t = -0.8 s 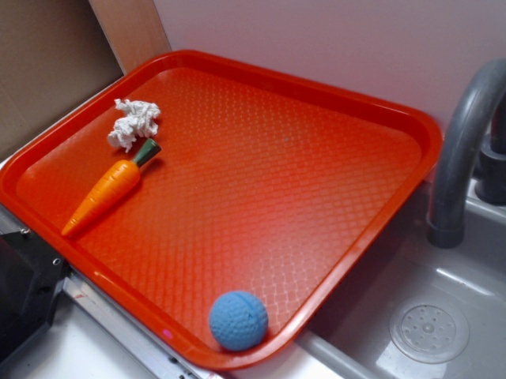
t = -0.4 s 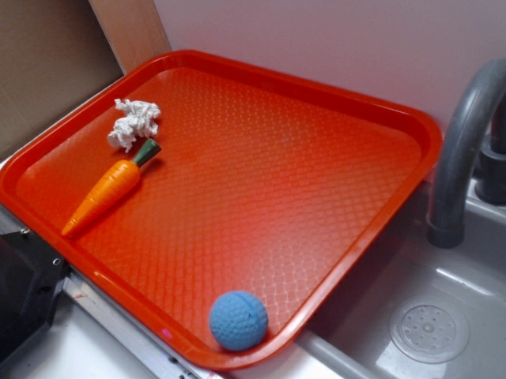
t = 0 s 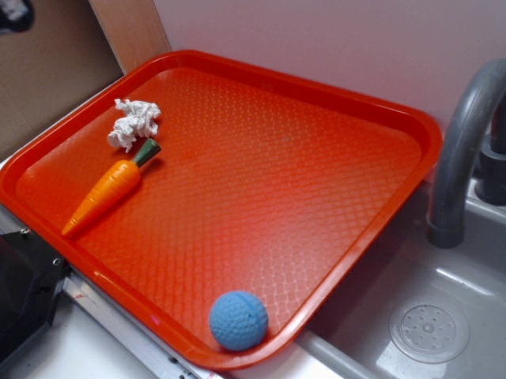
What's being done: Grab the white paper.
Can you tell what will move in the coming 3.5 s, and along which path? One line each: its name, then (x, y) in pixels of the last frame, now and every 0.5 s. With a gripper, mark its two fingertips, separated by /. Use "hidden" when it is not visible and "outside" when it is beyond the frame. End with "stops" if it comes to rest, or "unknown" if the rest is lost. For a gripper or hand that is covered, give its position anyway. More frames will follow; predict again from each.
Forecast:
crumpled white paper: (134, 123) (134, 123) (134, 123) (134, 123) (137, 121) (134, 116) (115, 85) (96, 54)
robot's right gripper: outside/(11, 16) (29, 56)/(88, 39) (85, 87)/(138, 74) (115, 121)/(165, 113) (124, 125)/(167, 116) (127, 124)/(162, 118) (122, 119)/(155, 117) (110, 58)/(137, 58)

